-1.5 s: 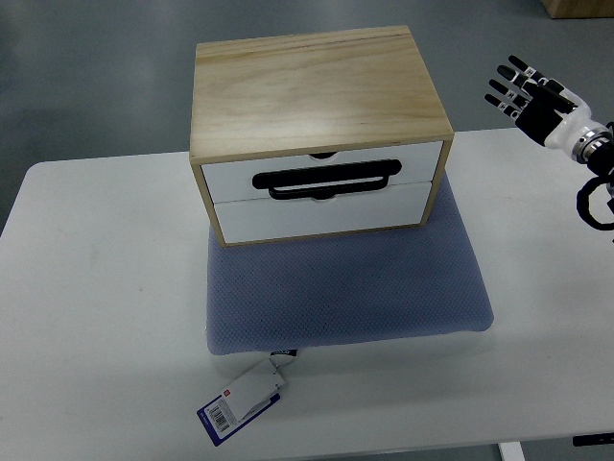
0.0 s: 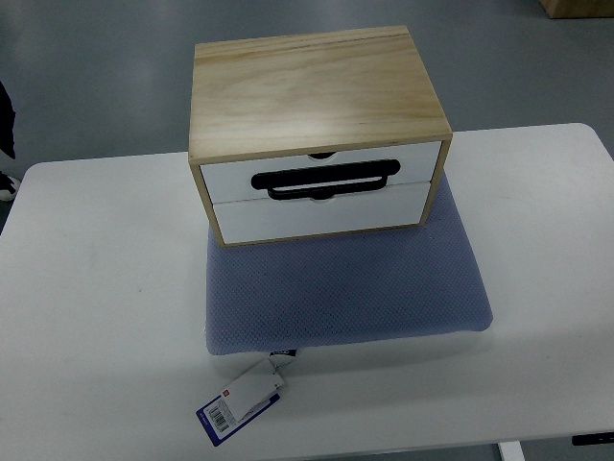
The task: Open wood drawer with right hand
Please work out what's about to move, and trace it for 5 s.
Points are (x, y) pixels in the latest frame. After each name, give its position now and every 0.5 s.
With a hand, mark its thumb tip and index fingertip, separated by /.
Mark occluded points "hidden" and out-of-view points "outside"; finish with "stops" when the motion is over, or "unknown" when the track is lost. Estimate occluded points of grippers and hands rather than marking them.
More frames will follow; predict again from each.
white-fronted wooden drawer with black handle: (323, 174) (323, 174) (323, 174) (323, 174) (323, 174) (323, 174) (323, 175) (322, 179) (322, 182) (322, 188) (324, 196)
black and white robot hand: outside outside outside (354, 210)/(279, 128) (339, 252)/(267, 184) (348, 244)/(277, 183) (355, 242)/(286, 181) (360, 249)/(293, 189) (365, 255)/(299, 196) (371, 268)/(302, 209) (378, 291)/(301, 231)

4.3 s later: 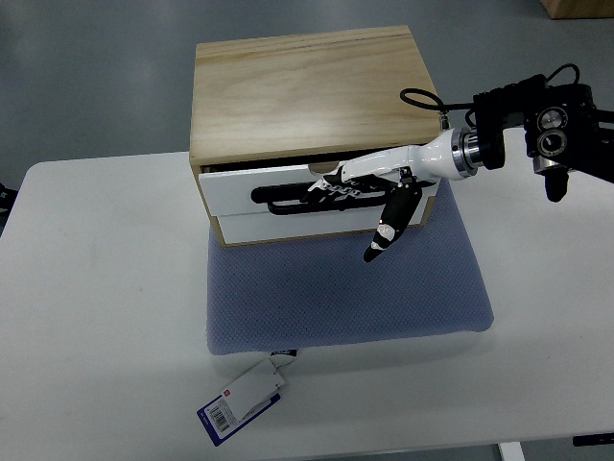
white-fronted wooden drawer with black handle: (321, 184) (323, 193) (325, 201) (327, 208) (328, 212) (329, 207) (330, 212) (332, 216) (333, 216) (331, 214) (331, 212)
black and white robot hand: (367, 259)/(302, 200) (375, 282)/(301, 222) (383, 304)/(301, 245) (389, 321)/(302, 262) (393, 330)/(305, 270) (396, 322)/(306, 261) (396, 329)/(307, 268) (396, 335)/(308, 274) (387, 327)/(321, 286) (387, 325)/(318, 281) (394, 300)/(315, 239)

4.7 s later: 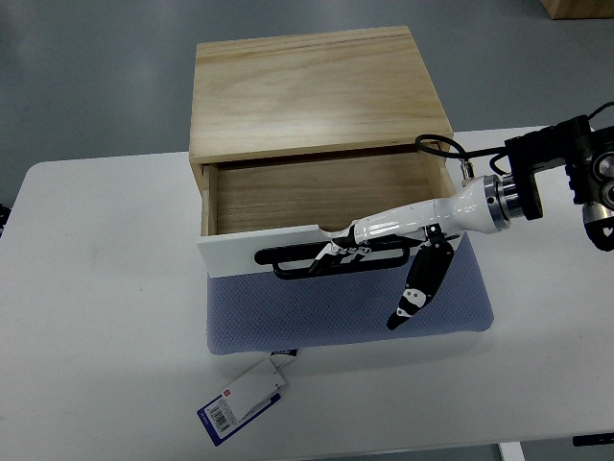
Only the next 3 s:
black and white robot hand: (390, 327)/(311, 274) (396, 282)/(317, 218) (402, 237)/(324, 162) (408, 192)/(330, 105) (482, 73)/(446, 2) (543, 55)/(514, 9) (519, 80)/(501, 42)

